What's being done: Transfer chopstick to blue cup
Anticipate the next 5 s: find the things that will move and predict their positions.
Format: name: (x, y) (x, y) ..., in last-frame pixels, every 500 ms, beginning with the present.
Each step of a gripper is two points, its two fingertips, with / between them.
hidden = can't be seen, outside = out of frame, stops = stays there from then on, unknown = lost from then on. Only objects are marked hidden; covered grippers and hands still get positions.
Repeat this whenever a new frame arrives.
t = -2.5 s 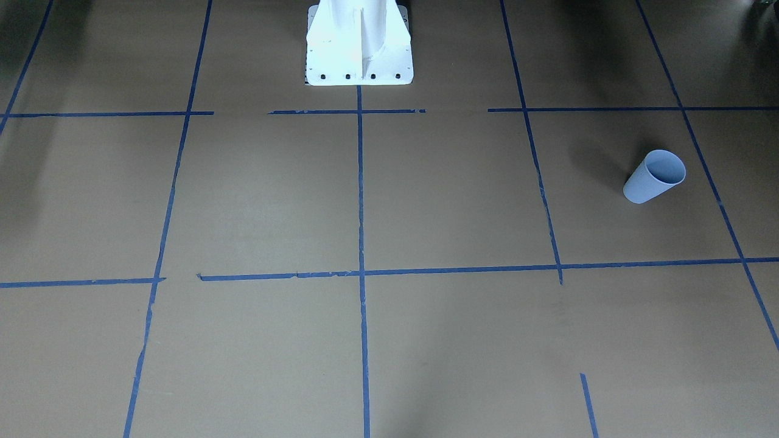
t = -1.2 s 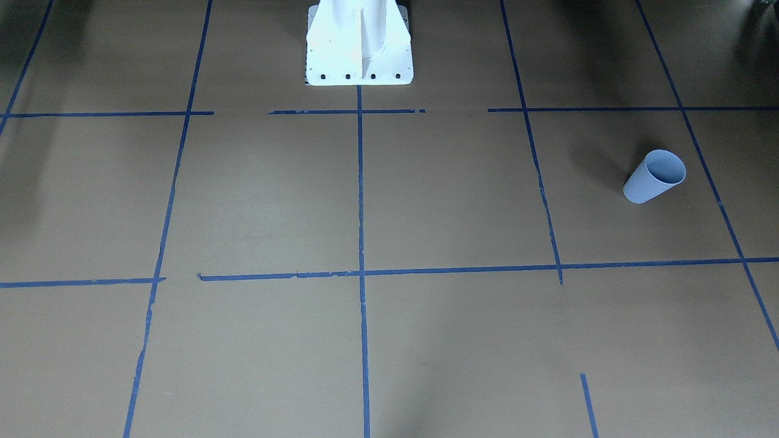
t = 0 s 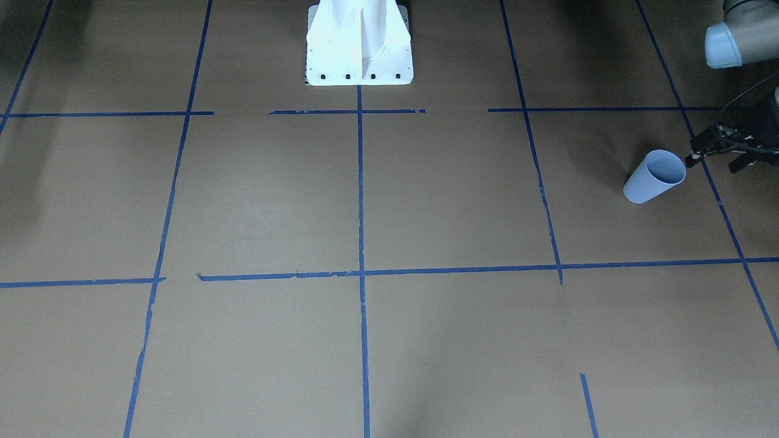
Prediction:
blue cup: (654, 176) (654, 176) (654, 176) (650, 177) (643, 178) (588, 177) (496, 173) (410, 169) (388, 172) (367, 175) (364, 175)
robot's left gripper: (732, 169)/(690, 164) (708, 173)/(668, 169) (697, 176)/(658, 173) (680, 179)/(661, 178) (665, 181)/(663, 180) (629, 185)/(627, 185) (494, 177)/(492, 177) (406, 170)/(404, 171) (382, 174)/(380, 174) (388, 172)/(369, 173) (421, 156)/(377, 155)

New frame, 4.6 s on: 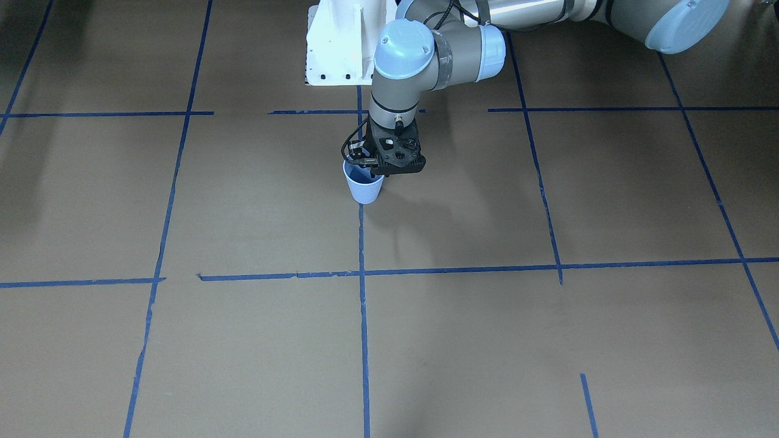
robot's left gripper: (390, 171)/(367, 173) (433, 154)/(388, 152) (558, 158)/(510, 148) (727, 163)/(676, 149) outside/(771, 143) outside outside outside outside outside outside

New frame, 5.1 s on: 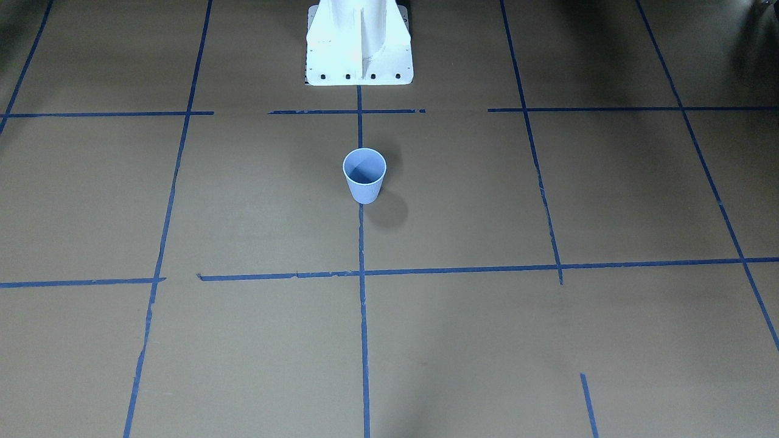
pink chopstick: hidden hidden hidden hidden hidden (238, 164) (281, 166) (323, 167) (345, 170) (348, 173) (350, 177)
robot's right gripper: outside outside outside outside (85, 199)/(80, 200) (240, 179)/(236, 178) (310, 168)/(305, 167) (333, 176)/(328, 174) (342, 178)/(337, 176) (350, 183)/(339, 179) (364, 187)/(319, 174)

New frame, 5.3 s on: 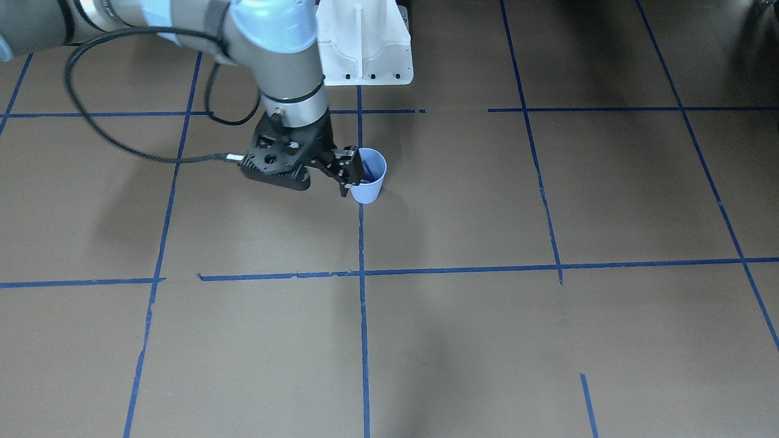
robot's right gripper: (349, 191)/(301, 180) (263, 219)/(211, 217) (134, 237)/(79, 244) outside outside outside stops

